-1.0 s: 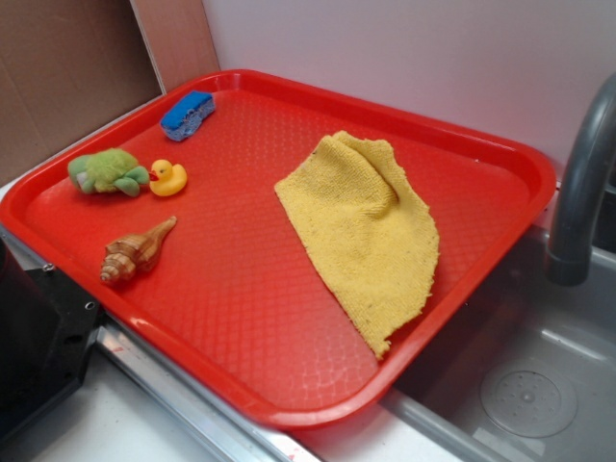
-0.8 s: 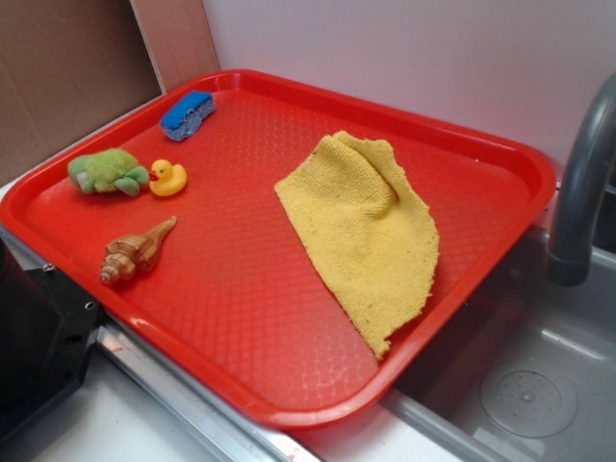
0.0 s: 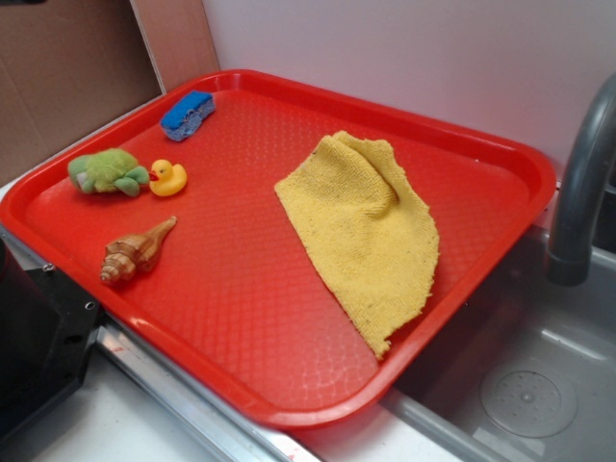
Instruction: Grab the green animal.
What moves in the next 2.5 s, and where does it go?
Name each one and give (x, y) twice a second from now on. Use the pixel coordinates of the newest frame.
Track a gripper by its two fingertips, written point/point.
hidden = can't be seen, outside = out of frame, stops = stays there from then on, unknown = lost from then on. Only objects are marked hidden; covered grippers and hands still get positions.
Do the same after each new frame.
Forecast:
robot's right gripper: outside outside/(57, 38) (29, 119)/(100, 85) (61, 160)/(119, 127) (81, 195)/(129, 167) (79, 193)/(119, 171)

